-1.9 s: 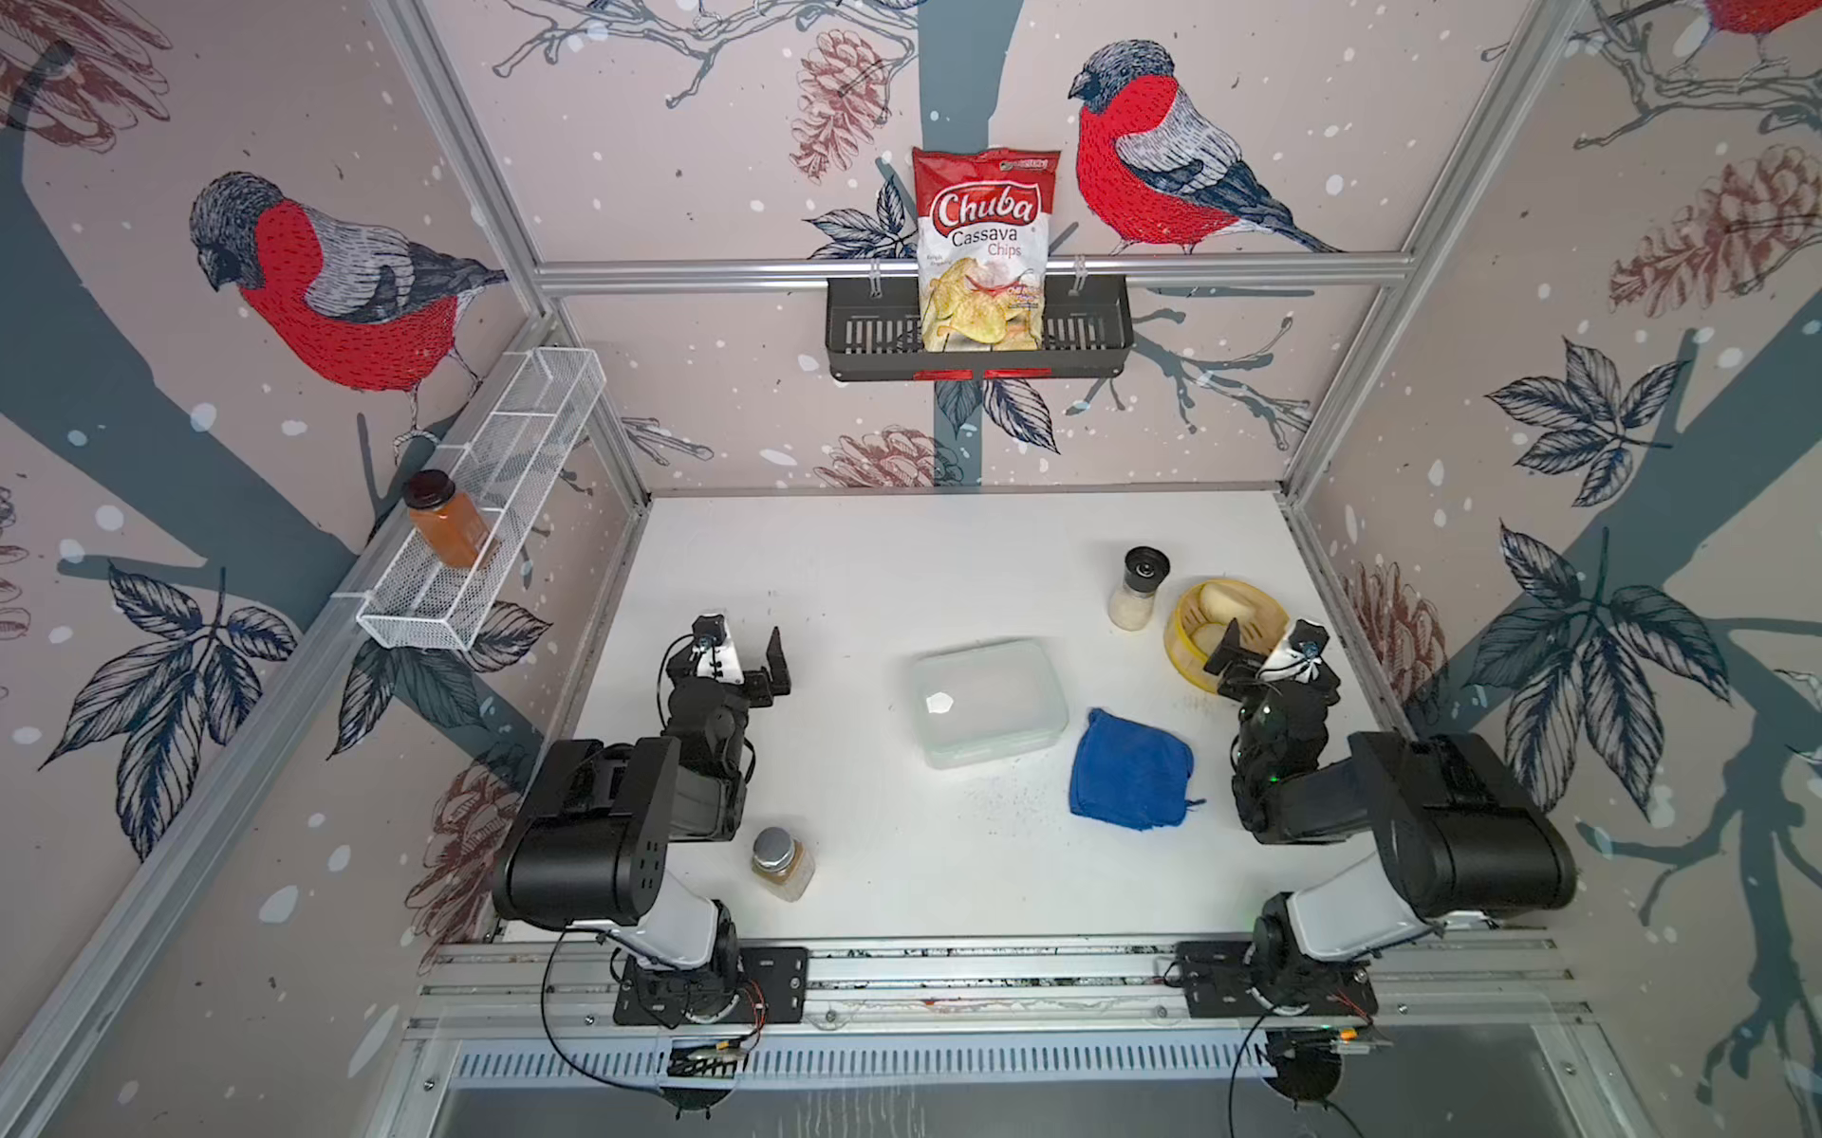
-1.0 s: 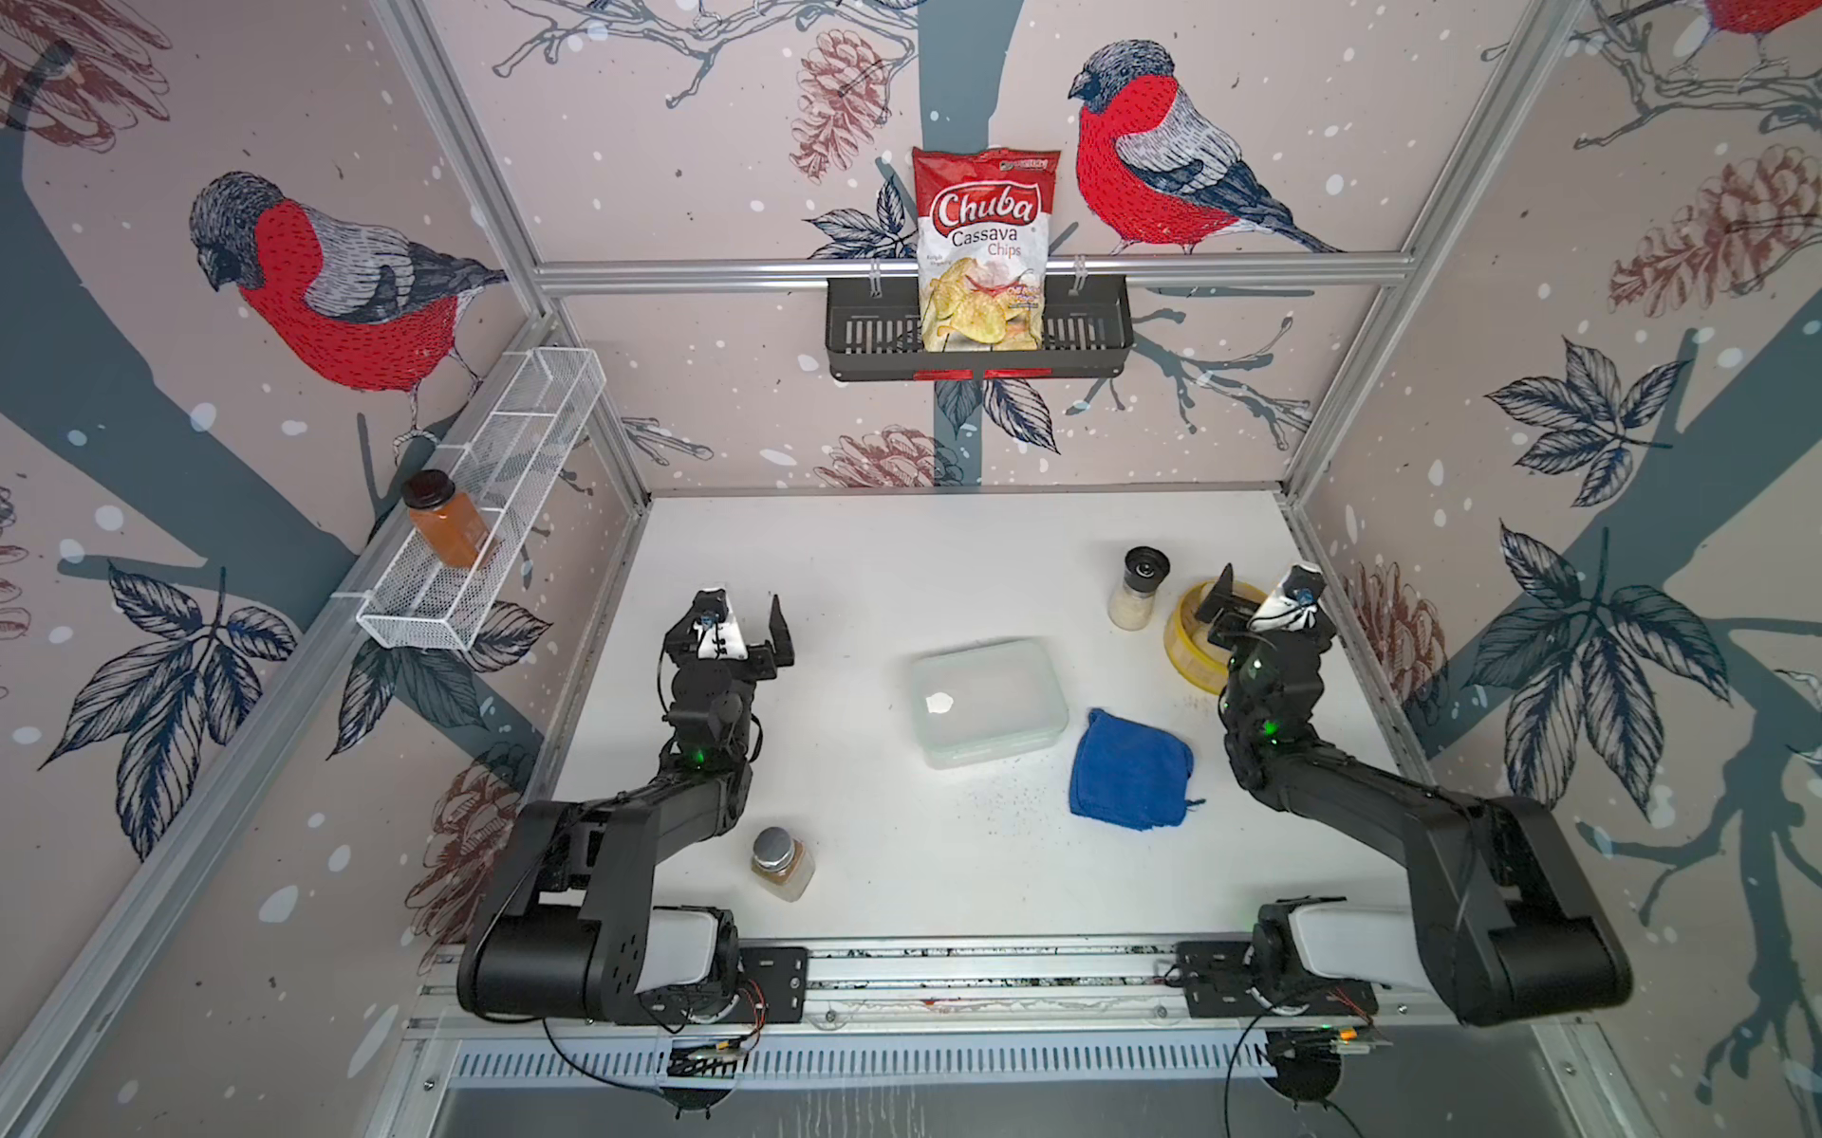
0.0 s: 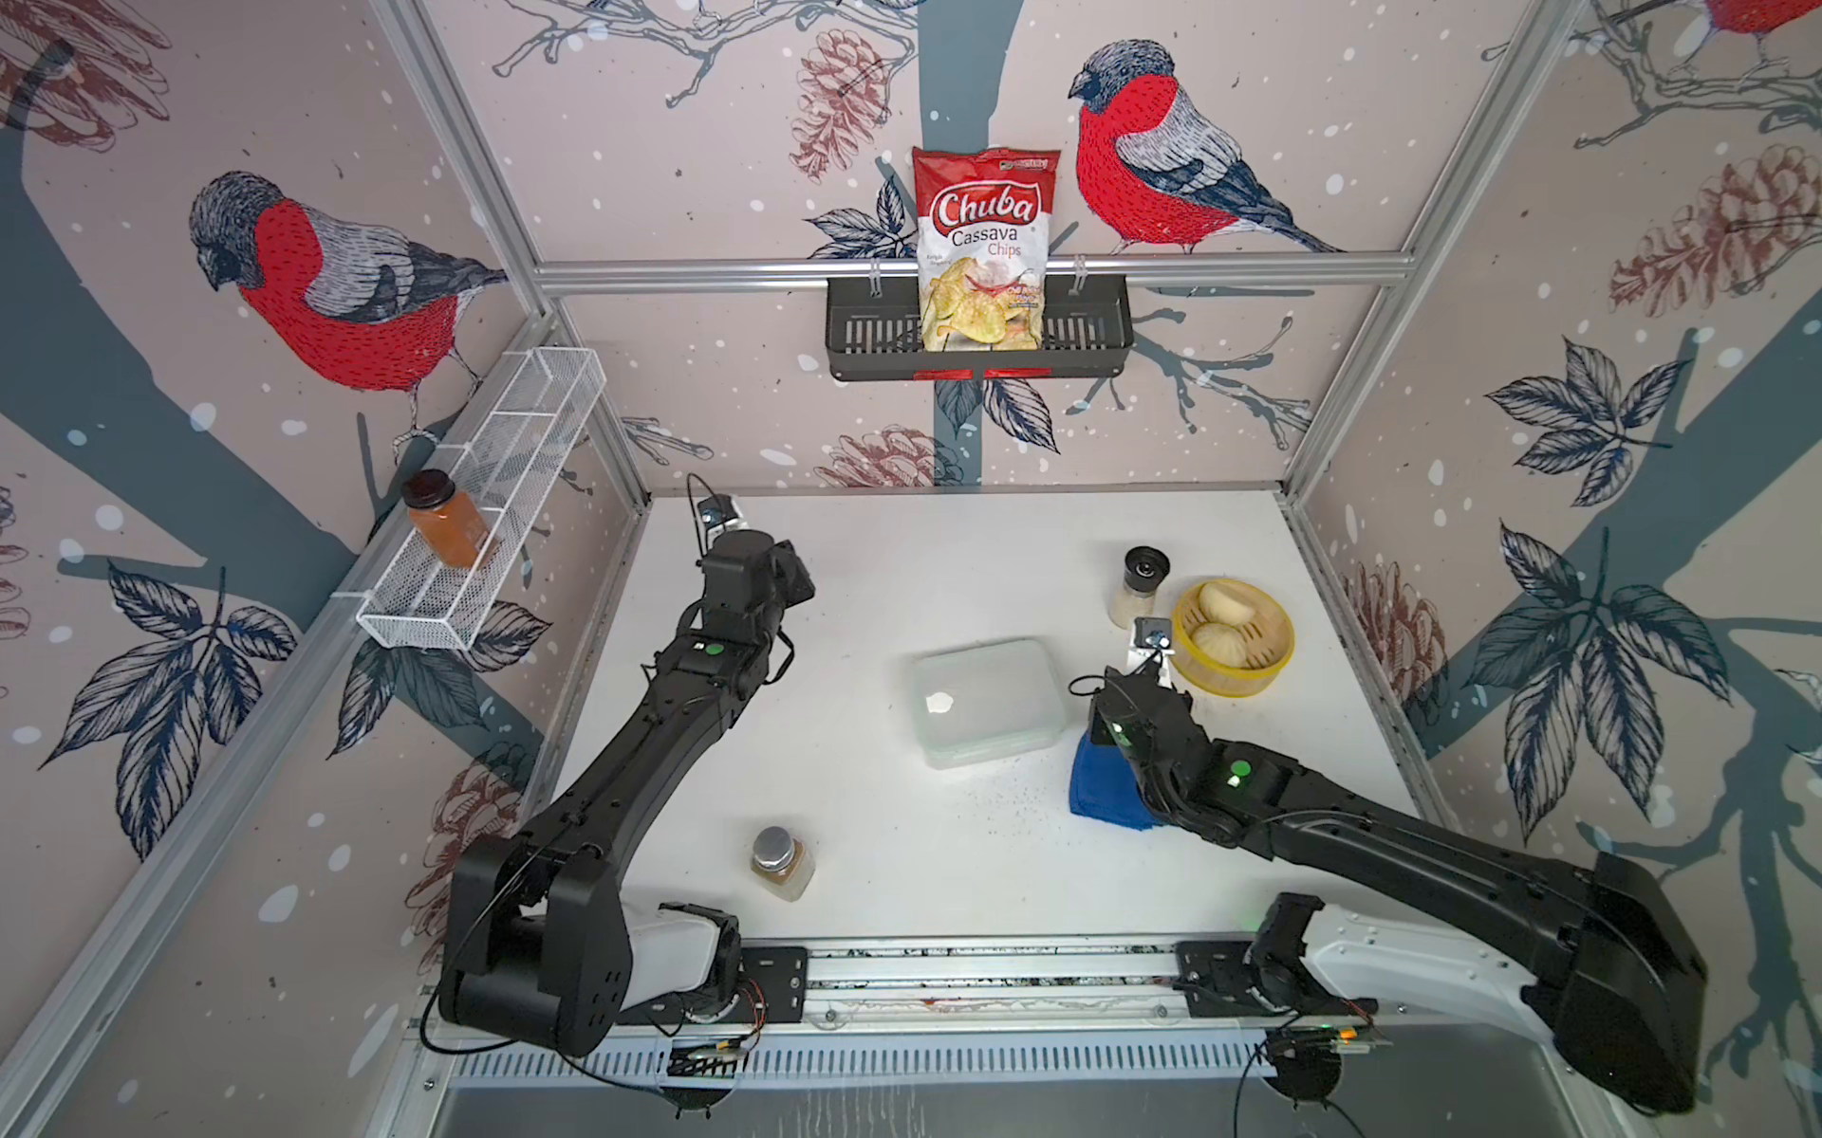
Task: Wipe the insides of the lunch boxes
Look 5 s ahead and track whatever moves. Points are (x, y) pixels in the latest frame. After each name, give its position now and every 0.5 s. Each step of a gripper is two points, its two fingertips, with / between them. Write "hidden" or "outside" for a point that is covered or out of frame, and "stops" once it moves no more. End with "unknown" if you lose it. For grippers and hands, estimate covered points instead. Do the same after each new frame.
translucent lidded lunch box: (985, 703) (985, 703) (985, 703) (959, 678) (946, 669) stops
robot's left gripper: (762, 556)/(785, 546) (869, 569)/(869, 569) (896, 592)/(896, 592) (905, 629)/(905, 629) (887, 660)/(887, 660) (890, 587)/(890, 587) (943, 648)/(943, 648) (956, 643)/(956, 643) stops
robot's right gripper: (1109, 669)/(1127, 670) (1071, 769)/(1073, 769) (1052, 767)/(1054, 767) (1031, 695)/(1034, 695) (992, 647)/(994, 647) (1029, 678)/(1043, 679) (1027, 674)/(1048, 684) (1000, 659)/(1010, 673) (989, 667)/(998, 685) stops

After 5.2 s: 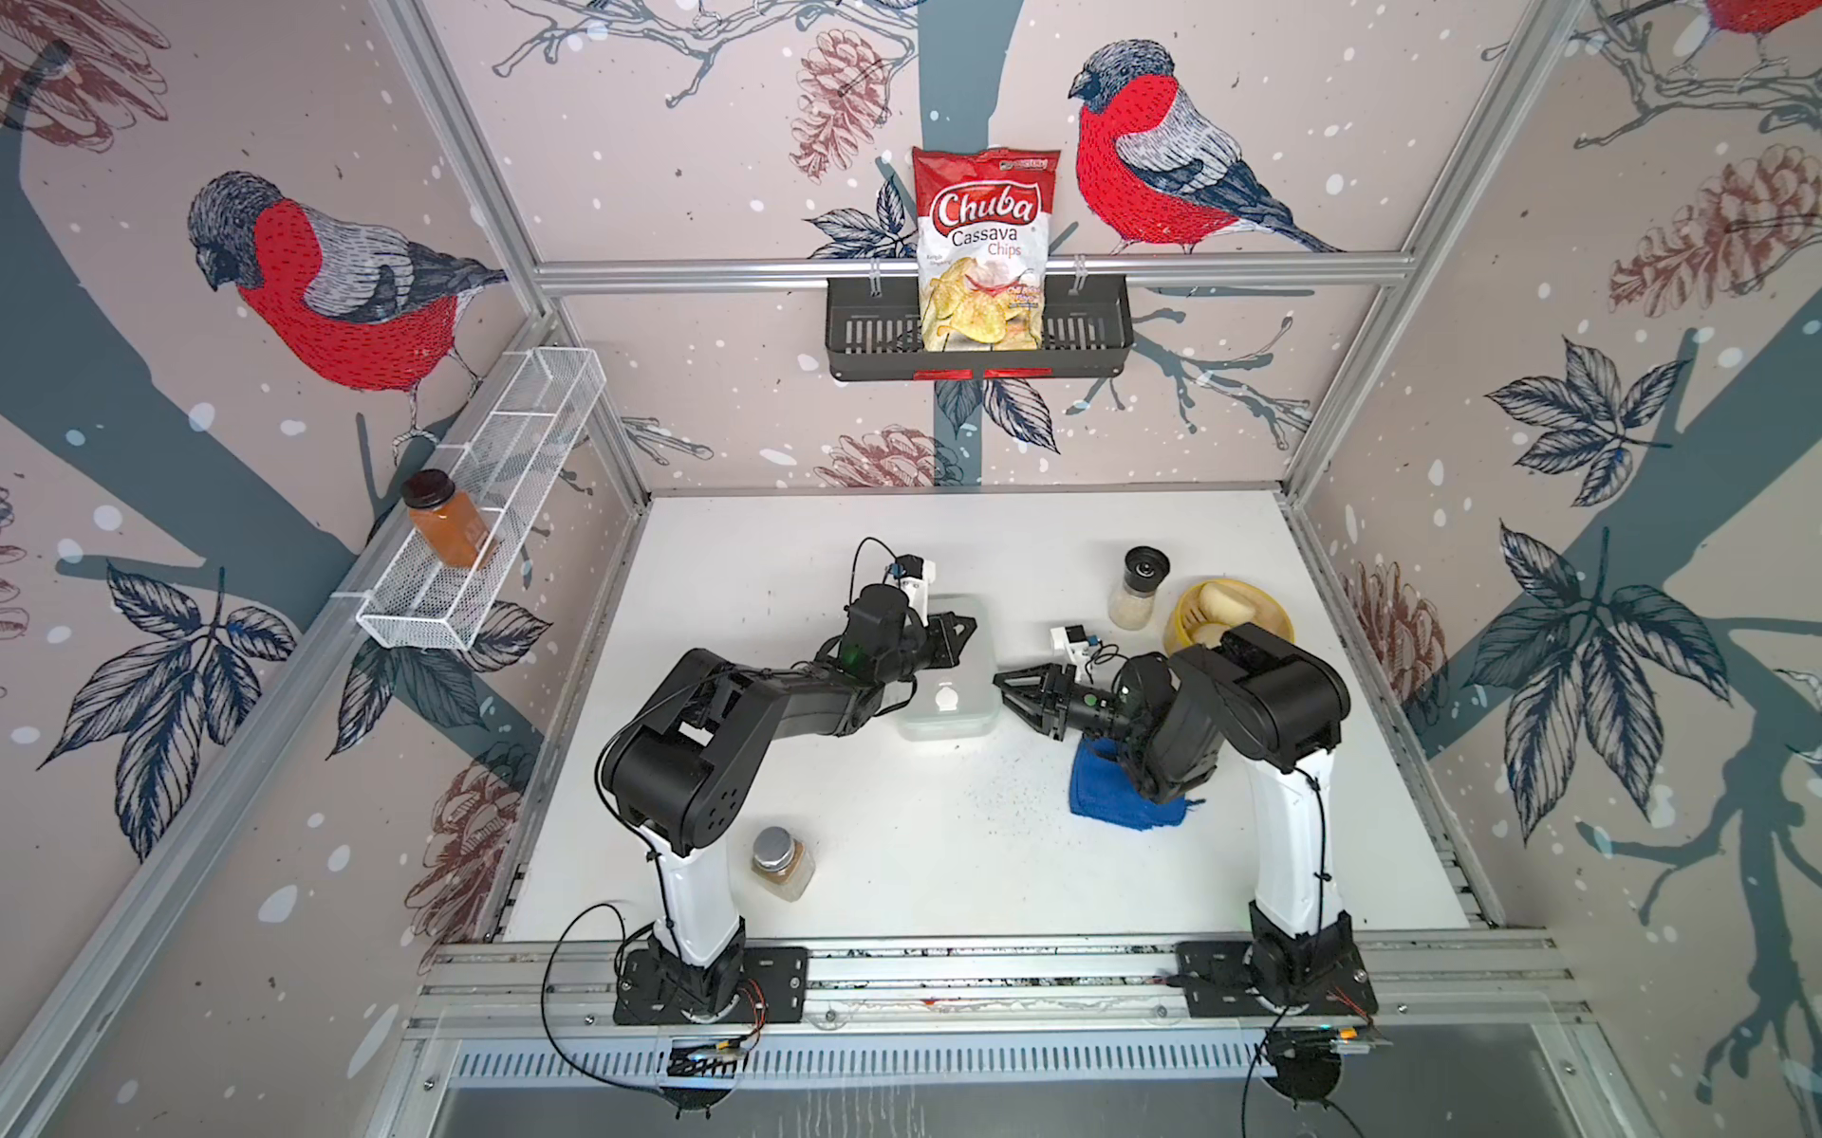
robot's left gripper: (970, 639)/(970, 639) (979, 629)/(979, 629) (985, 632)/(985, 632) (985, 633)/(985, 633) (991, 631)/(991, 631) (998, 628)/(998, 628) (996, 620)/(996, 620) (993, 631)/(993, 631) (963, 594)/(963, 594) (873, 583)/(873, 583) (869, 604)/(869, 604)
robot's right gripper: (996, 679)/(997, 692) (1010, 671)/(1009, 684) (1000, 657)/(1000, 673) (997, 660)/(997, 669) (1003, 662)/(1003, 672) (1006, 667)/(1007, 677) (1006, 659)/(1007, 660) (1005, 654)/(1016, 665) (993, 708)/(995, 708) (938, 752)/(940, 751) (957, 717)/(959, 717)

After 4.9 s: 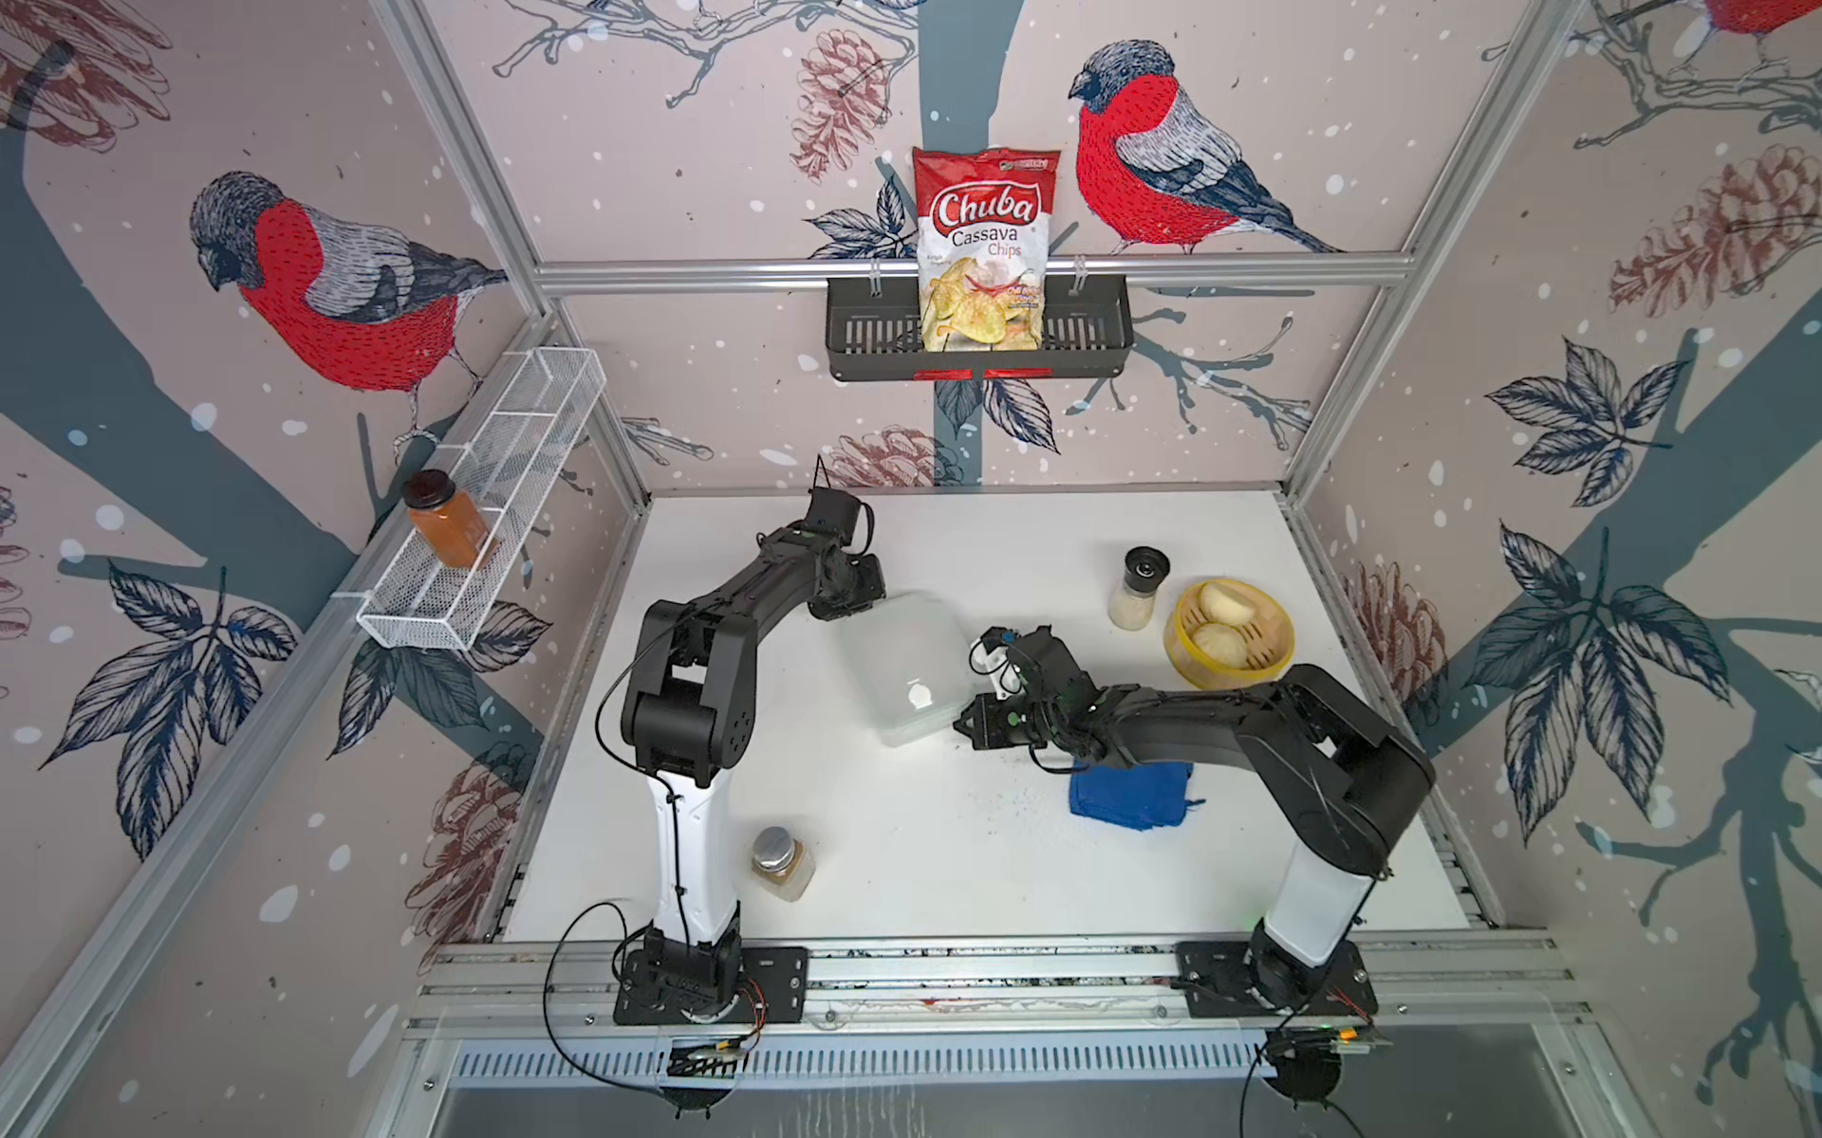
robot's left gripper: (871, 601)/(871, 601) (849, 668)/(849, 668) (873, 592)/(873, 592) (904, 669)/(920, 666) (948, 676)/(948, 676) (954, 679)/(955, 679) (961, 681)/(962, 681) (961, 680)/(962, 680) (969, 678)/(969, 677) (969, 667)/(969, 667) (973, 663)/(974, 663)
robot's right gripper: (955, 722)/(957, 721) (996, 695)/(998, 695) (1023, 692)/(1040, 697) (1011, 689)/(1018, 701) (998, 682)/(1001, 694) (997, 675)/(998, 683) (991, 674)/(996, 686) (995, 669)/(996, 676) (1003, 667)/(1006, 675) (1001, 651)/(1011, 656) (993, 670)/(1018, 679)

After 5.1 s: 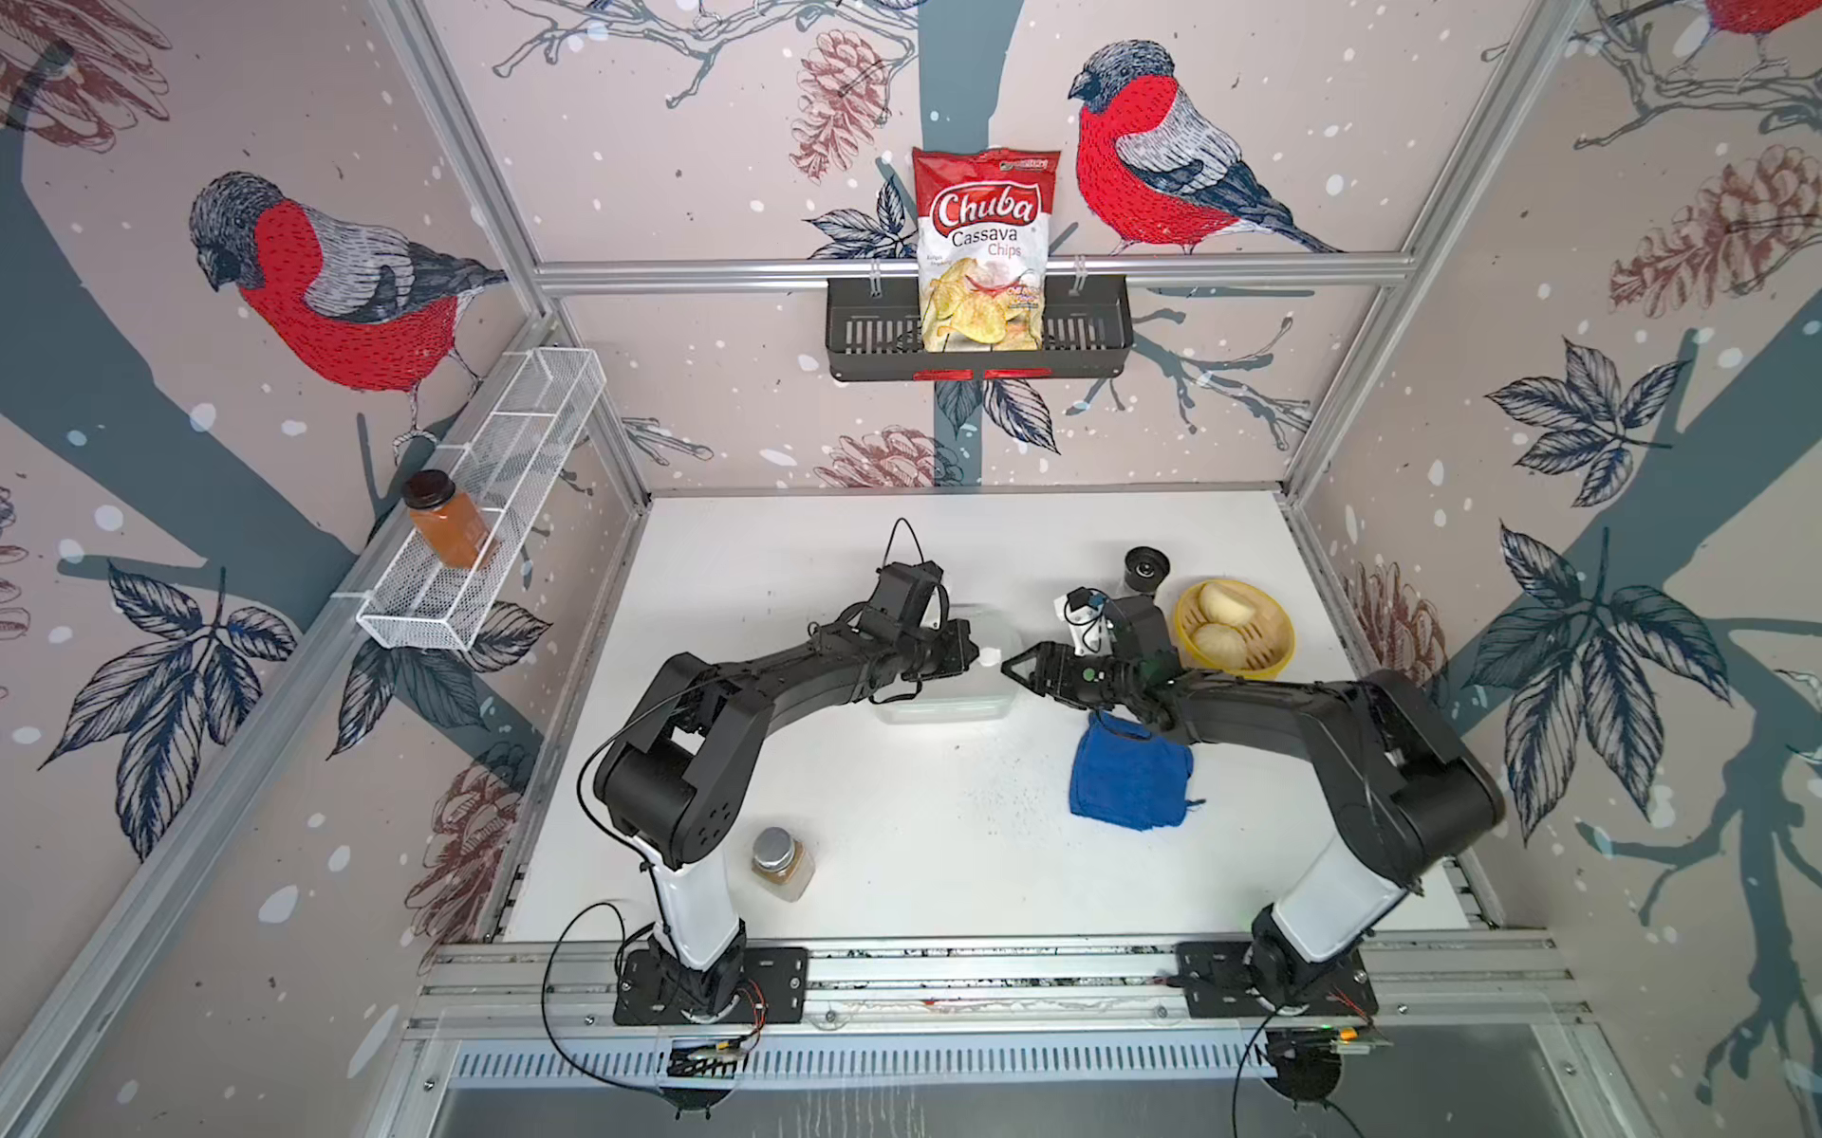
robot's left gripper: (973, 661)/(974, 661) (957, 589)/(957, 588) (906, 588)/(906, 588) (894, 636)/(894, 636) (884, 613)/(884, 613) (951, 628)/(951, 628) (956, 637)/(956, 637) (956, 630)/(976, 627) stops
robot's right gripper: (1003, 668)/(1028, 677) (1054, 696)/(1055, 696) (989, 731)/(991, 731) (993, 688)/(995, 688) (1037, 682)/(1042, 683) (1008, 660)/(1025, 669) (1003, 654)/(1008, 667) (1000, 649)/(1006, 665) (995, 647)/(998, 661) stops

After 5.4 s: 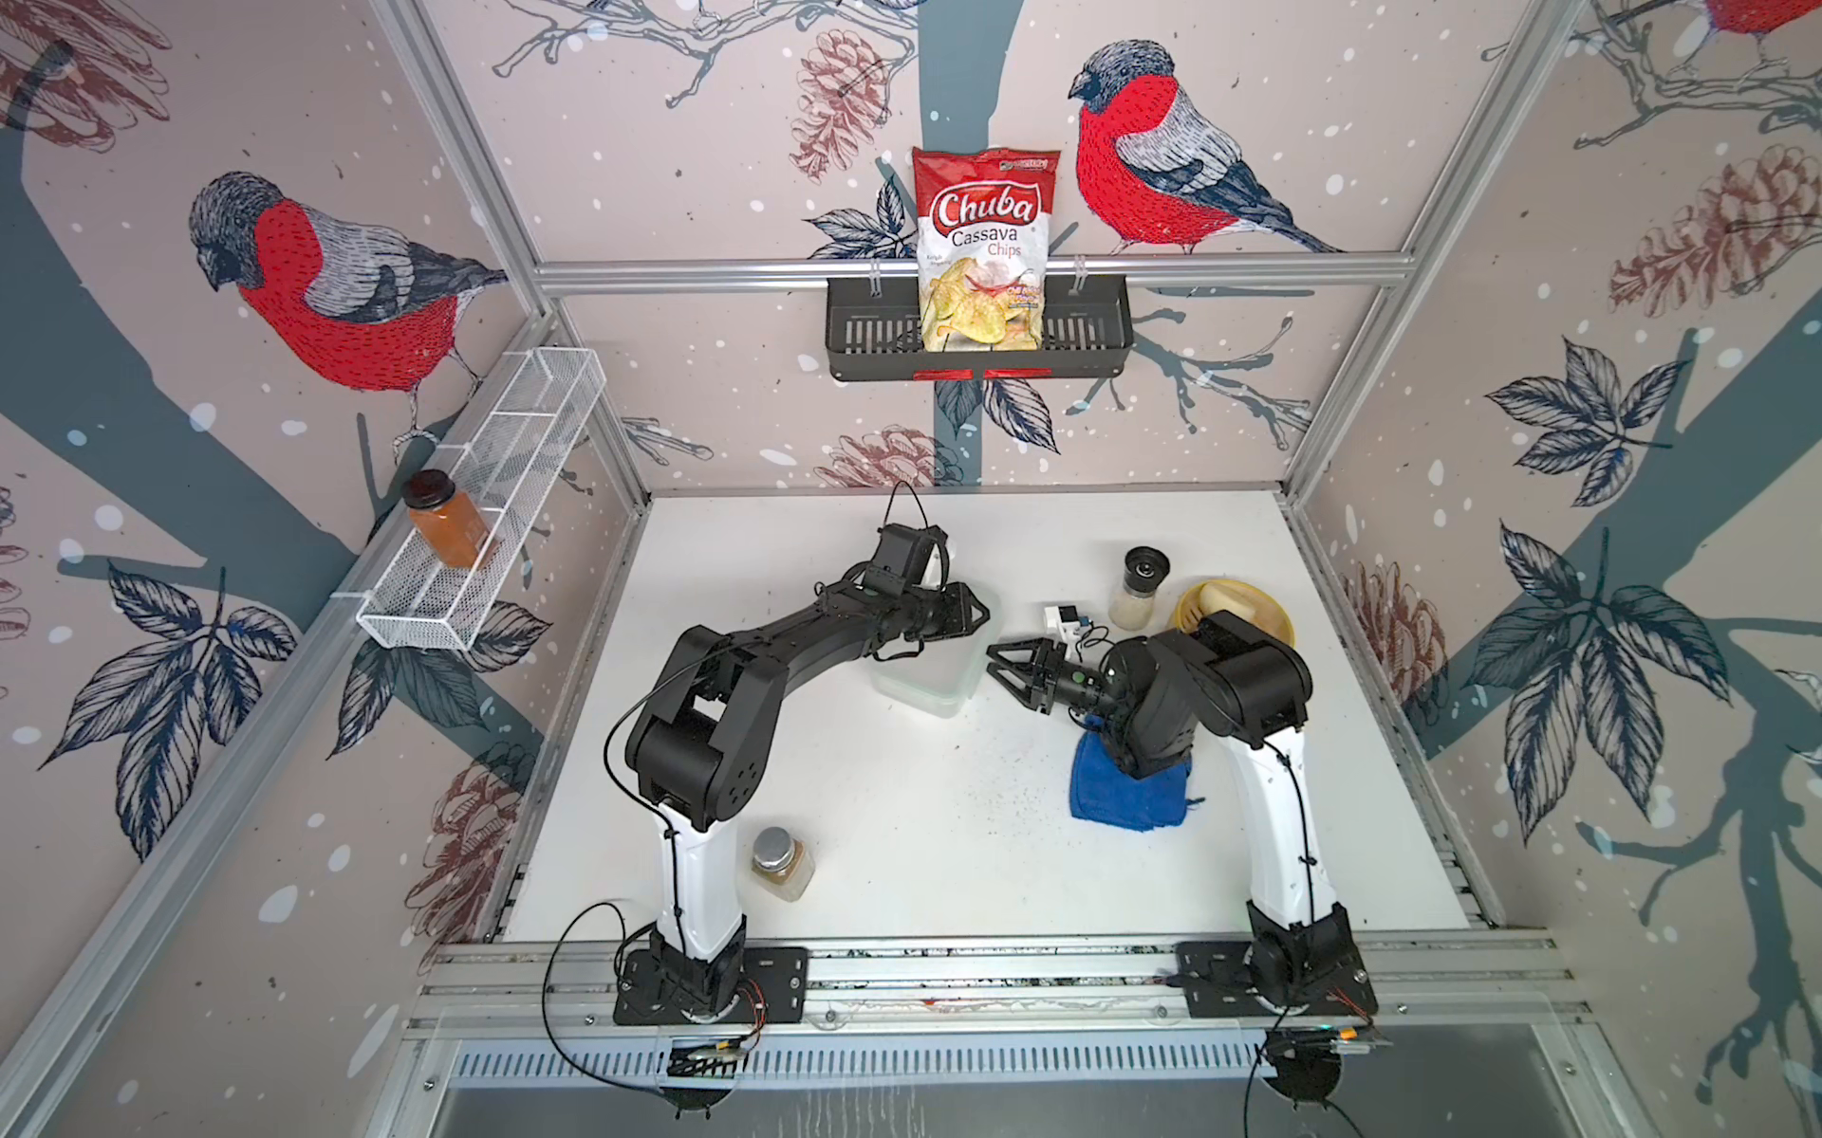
translucent lidded lunch box: (934, 640) (931, 640) (931, 640) (931, 640) (931, 640) (933, 645) (927, 671) (925, 688) (925, 684) (922, 683) (918, 697)
robot's left gripper: (967, 627)/(984, 624) (967, 630)/(984, 626) (969, 629)/(985, 626) (948, 581)/(968, 576) (920, 509)/(938, 503) (938, 563)/(953, 558) (912, 593)/(925, 589) (882, 608)/(896, 604) (902, 564)/(916, 560) (906, 603)/(916, 600) (873, 637)/(883, 633)
robot's right gripper: (988, 651)/(988, 668) (982, 644)/(982, 656) (993, 653)/(992, 663) (968, 661)/(975, 663) (935, 751)/(937, 751) (939, 725)/(942, 724) (981, 717)/(983, 717) (973, 743)/(976, 742) (940, 763)/(942, 762) (979, 731)/(982, 731) (985, 764)/(987, 763)

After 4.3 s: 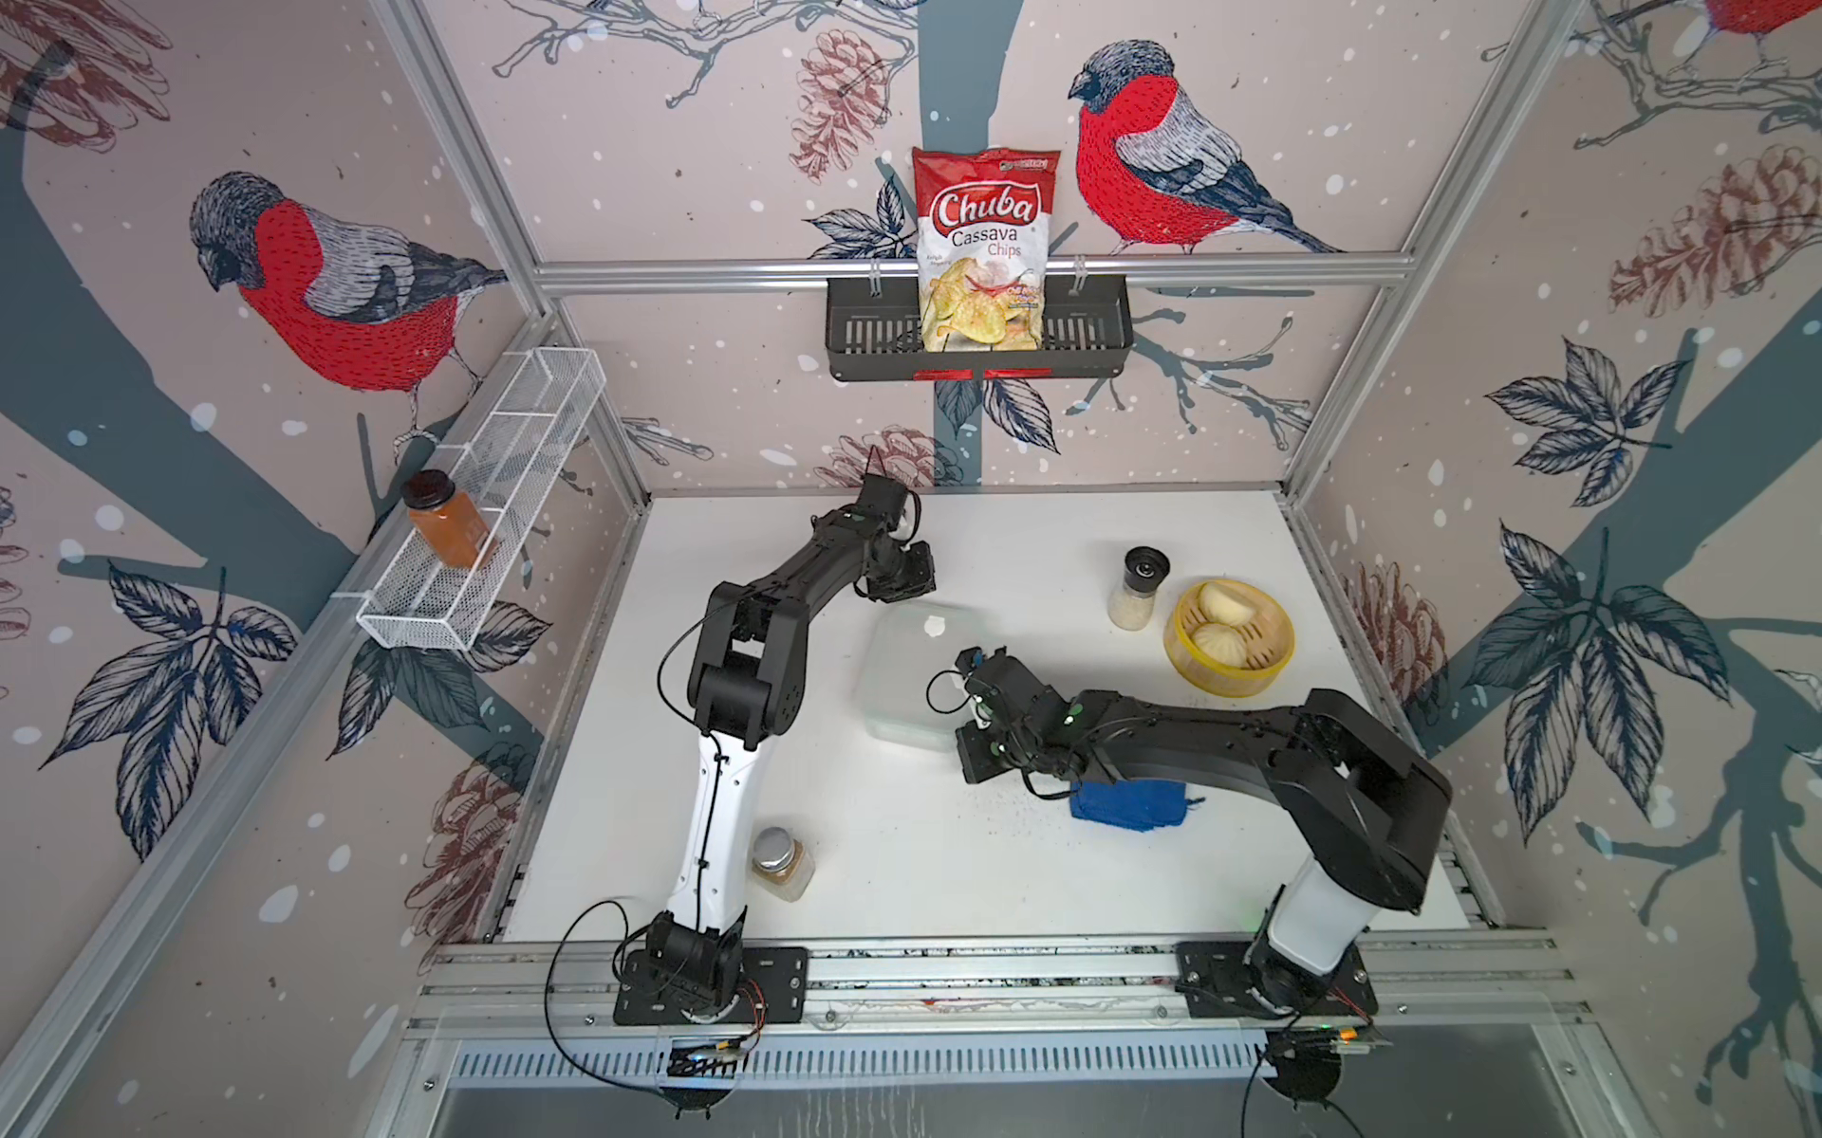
robot's left gripper: (923, 590)/(933, 586) (882, 622)/(891, 619) (865, 647)/(875, 643) (846, 689)/(857, 685) (832, 602)/(849, 596) (920, 676)/(932, 673) (939, 667)/(950, 665) (944, 665)/(954, 662) (951, 661)/(960, 659) stops
robot's right gripper: (960, 748)/(962, 747) (995, 731)/(997, 730) (971, 799)/(973, 798) (1005, 729)/(1007, 729) (1047, 712)/(1068, 712) (1015, 698)/(1026, 705) (1009, 686)/(1011, 699) stops

